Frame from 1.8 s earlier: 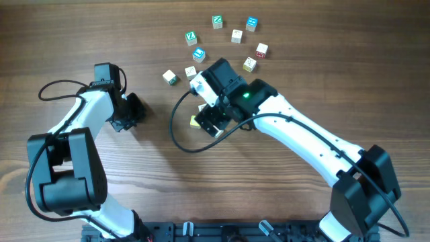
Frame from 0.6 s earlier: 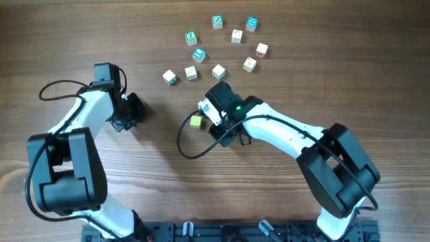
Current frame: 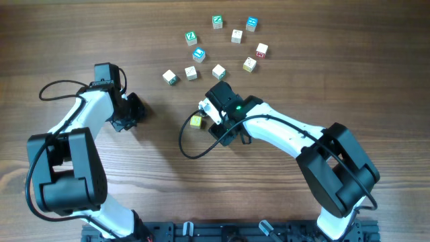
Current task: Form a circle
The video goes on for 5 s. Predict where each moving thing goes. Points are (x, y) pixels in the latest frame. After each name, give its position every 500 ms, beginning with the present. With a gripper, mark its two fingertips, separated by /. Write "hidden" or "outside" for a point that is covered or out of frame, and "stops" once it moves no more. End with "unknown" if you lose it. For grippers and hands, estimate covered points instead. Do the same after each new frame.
robot's right gripper: (217, 136)/(227, 124) (216, 134)/(227, 122) (210, 122)/(222, 109) (228, 132)/(228, 132) (224, 136)/(224, 136) (224, 133)/(225, 133) (211, 127)/(211, 126) (208, 134)/(208, 134) (210, 135)/(210, 135) (211, 132)/(211, 132) (211, 131)/(211, 131)

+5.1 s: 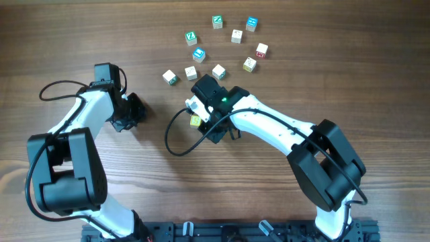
robot's left gripper: (139, 121)/(144, 117) (139, 121)/(144, 117) (139, 121)/(144, 117) (139, 121)/(144, 117) (140, 121)/(140, 121) (122, 50)/(122, 50) (174, 106)/(174, 106) (187, 123)/(187, 123) (187, 124)/(187, 124) (188, 125)/(188, 125) (186, 121)/(186, 121)
robot's right gripper: (211, 131)/(211, 131) (212, 132)/(212, 132) (213, 132)/(213, 131) (204, 121)/(204, 121) (259, 55)/(262, 54) (310, 36)/(344, 35) stops

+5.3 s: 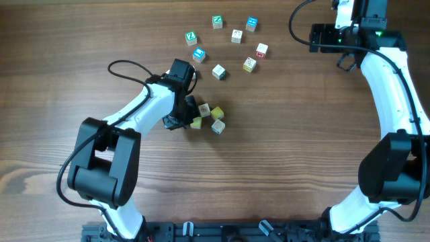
robot's left gripper: (188, 122)/(188, 122) (189, 123)/(189, 123) (181, 125)/(182, 125) (168, 60)/(189, 52) (188, 68)/(201, 64) (188, 73)/(199, 70) (188, 73)/(197, 70) (168, 77)/(175, 76) (195, 138)/(203, 139) (203, 142)/(211, 143) (202, 139)/(211, 141)

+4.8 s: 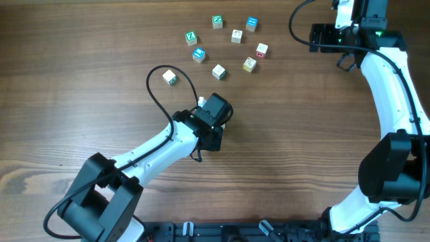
robot's left gripper: (202, 138)/(211, 140) (200, 139)/(214, 141) (202, 140)/(210, 141) (199, 140)/(209, 142) (202, 137)/(212, 139) (200, 135)/(209, 137) (199, 133)/(211, 135) (202, 133)/(210, 134) (199, 132)/(212, 134) (197, 129)/(213, 132) (165, 91)/(165, 91)

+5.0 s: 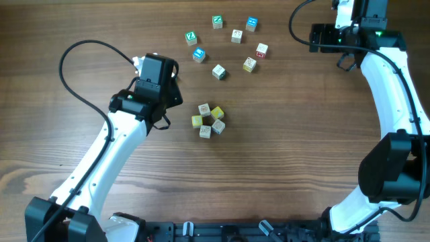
robot's left gripper: (165, 91)/(165, 91) (147, 99)/(179, 89) (147, 99)/(179, 89) (131, 92)/(165, 79) (81, 113)/(115, 96) (92, 114)/(123, 114) (116, 137)/(143, 128) (111, 137)/(142, 129) stops
robot's right gripper: (311, 36)/(345, 35) (311, 36)/(345, 35) (311, 36)/(345, 35) (311, 36)/(345, 35) (311, 36)/(345, 35) (311, 36)/(345, 35) (311, 36)/(345, 35) (311, 36)/(345, 35) (311, 36)/(345, 35) (311, 36)/(345, 35) (329, 15)/(370, 13)

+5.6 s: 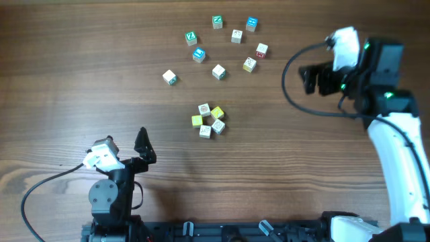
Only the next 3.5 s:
robot's right gripper: (300, 70)/(333, 60) (282, 124)/(308, 118) (283, 136)/(310, 131) (299, 132)/(331, 129) (308, 125)/(345, 121) stops

